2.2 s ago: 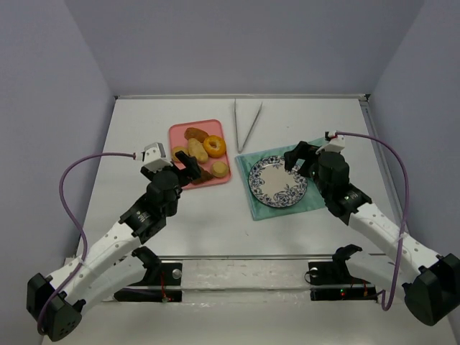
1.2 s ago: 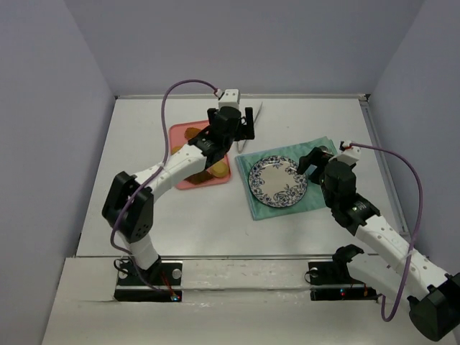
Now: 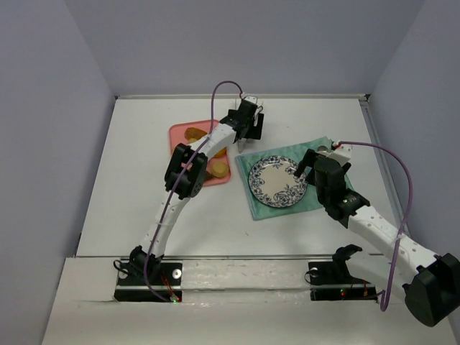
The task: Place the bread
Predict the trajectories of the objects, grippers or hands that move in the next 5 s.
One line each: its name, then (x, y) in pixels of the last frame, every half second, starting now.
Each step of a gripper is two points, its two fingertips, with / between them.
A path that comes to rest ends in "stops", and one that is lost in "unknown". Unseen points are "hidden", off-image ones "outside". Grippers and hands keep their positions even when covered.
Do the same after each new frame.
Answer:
metal tongs: (244, 126) (244, 126) (242, 127) (227, 139) (204, 157) (186, 172) (183, 174) (181, 170) (183, 170) (183, 169) (192, 166)
robot's left gripper: (236, 132)/(255, 134) (233, 127)/(252, 129) (240, 129)/(246, 130) (240, 103)/(244, 104) (205, 158)/(211, 158) (179, 176)/(194, 172) (175, 175)/(190, 169) (173, 170)/(188, 164) (175, 172)/(190, 166) (178, 171)/(188, 167) (177, 164)/(186, 160)

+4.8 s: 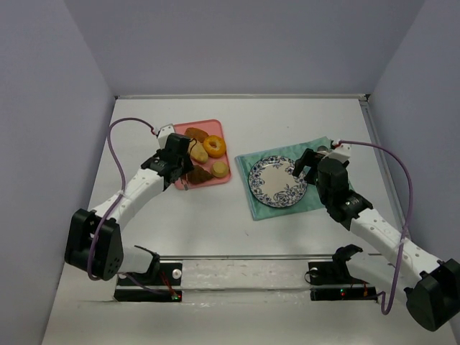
metal tongs: (181, 166) (205, 165) (259, 198) (263, 189) (239, 183) (218, 178) (217, 181) (223, 183) (231, 184) (248, 187) (253, 183)
round yellow bread roll: hidden (213, 143) (277, 184) (282, 188) stops
round yellow bread roll: (220, 170) (220, 170) (220, 170) (220, 170) hidden hidden hidden hidden (246, 167) (262, 173) (268, 175)
robot's left gripper: (177, 168)/(187, 164) (202, 165)/(212, 164) (254, 195)/(262, 199) (256, 187)/(270, 195) (240, 179)/(256, 184) (209, 178)/(226, 179) (207, 181)/(224, 181) (209, 186)/(219, 186) (219, 181)/(228, 182) (248, 187)/(259, 190) (248, 179)/(262, 184)

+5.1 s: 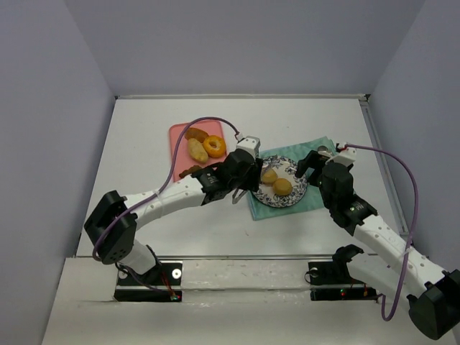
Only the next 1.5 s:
metal tongs: (252, 181) (239, 125) (243, 118) (241, 124)
robot's left gripper: (245, 175)/(259, 179) (235, 120)/(248, 121) (233, 116)/(250, 116) (232, 115)/(252, 116)

